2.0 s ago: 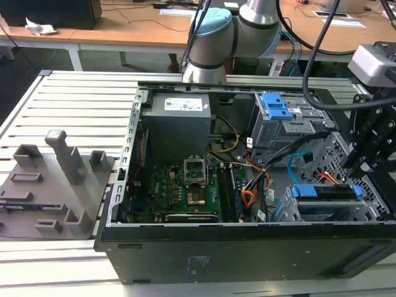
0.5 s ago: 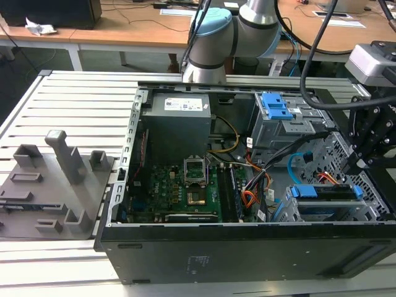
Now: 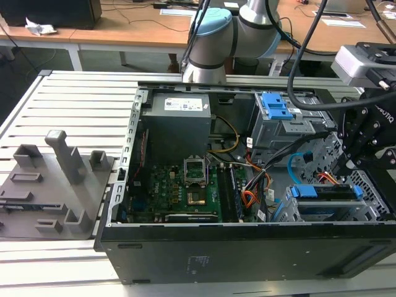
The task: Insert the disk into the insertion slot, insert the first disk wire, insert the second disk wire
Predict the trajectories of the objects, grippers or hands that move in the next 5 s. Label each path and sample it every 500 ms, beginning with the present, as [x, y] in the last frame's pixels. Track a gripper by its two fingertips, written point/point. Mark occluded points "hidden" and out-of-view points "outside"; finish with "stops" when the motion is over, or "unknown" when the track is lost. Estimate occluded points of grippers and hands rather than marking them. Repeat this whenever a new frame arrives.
gripper: [340, 170]/[340, 171] [340, 170]/[340, 171] [340, 170]/[340, 171] [337, 166]/[342, 175] [336, 163]/[344, 177] [335, 164]/[345, 178] [335, 163]/[345, 177] [329, 153]/[338, 166] [324, 150]/[332, 163] [317, 151]/[325, 163] [314, 148]/[323, 161]

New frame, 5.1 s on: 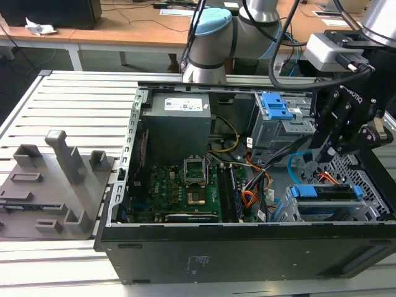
blue SATA cable with black connector: [296, 164] [296, 164] [296, 164] [296, 165] [296, 166] [297, 167] [298, 169] [301, 172] [304, 174] stops
gripper: [314, 147]/[323, 159] [304, 147]/[312, 159] [301, 152]/[309, 164] [301, 153]/[309, 165] [304, 158]/[306, 161] [304, 158]/[306, 161] [308, 167]/[310, 170] [315, 178]/[317, 181] [320, 180]/[322, 183] stops

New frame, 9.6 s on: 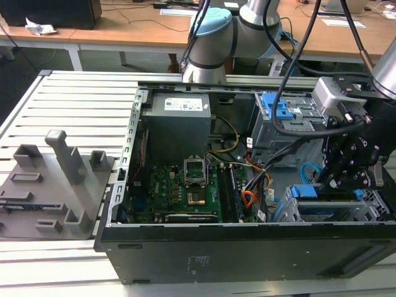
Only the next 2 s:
gripper: [324, 183]/[326, 188] [328, 175]/[332, 182] [333, 170]/[336, 175] [338, 167]/[338, 168] [331, 167]/[331, 168]

